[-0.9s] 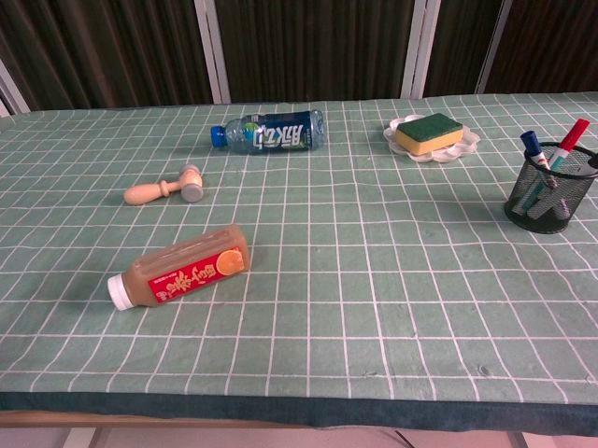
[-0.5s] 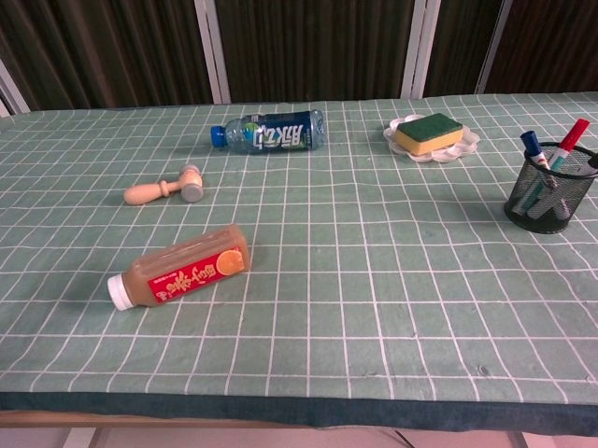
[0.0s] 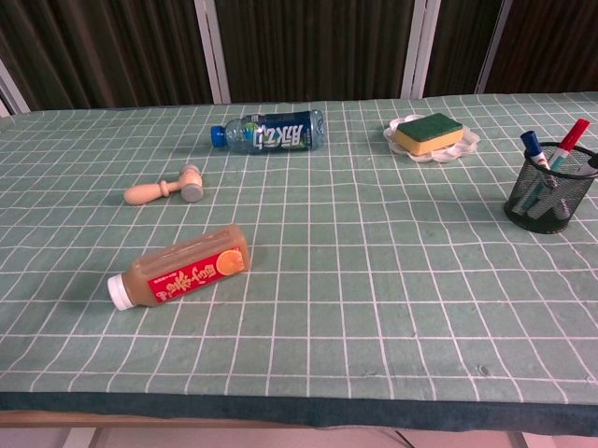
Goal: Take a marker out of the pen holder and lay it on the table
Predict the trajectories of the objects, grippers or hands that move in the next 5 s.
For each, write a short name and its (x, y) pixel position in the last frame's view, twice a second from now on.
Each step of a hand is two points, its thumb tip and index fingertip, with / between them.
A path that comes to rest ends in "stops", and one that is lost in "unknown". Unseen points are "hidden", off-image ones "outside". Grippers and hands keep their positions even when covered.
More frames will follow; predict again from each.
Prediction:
white marker with black cap: (572, 182) (572, 182) (572, 182) (572, 182) (572, 182) (572, 182) (574, 183) (577, 144) (522, 92) (447, 151) (433, 174)
grey and black robot hand: outside outside outside outside outside outside outside outside (560, 61)/(555, 47) (459, 138)/(448, 118) (445, 172)/(416, 118)

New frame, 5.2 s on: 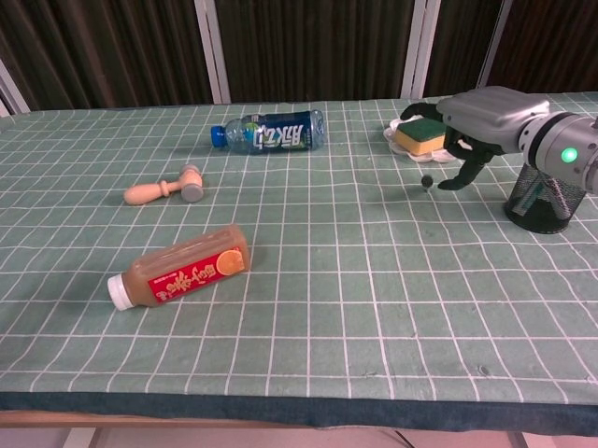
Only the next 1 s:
white marker with black cap: (427, 183) (413, 214) (413, 214)
grey and black robot hand: (440, 186)/(403, 118) (502, 140)/(483, 32) outside

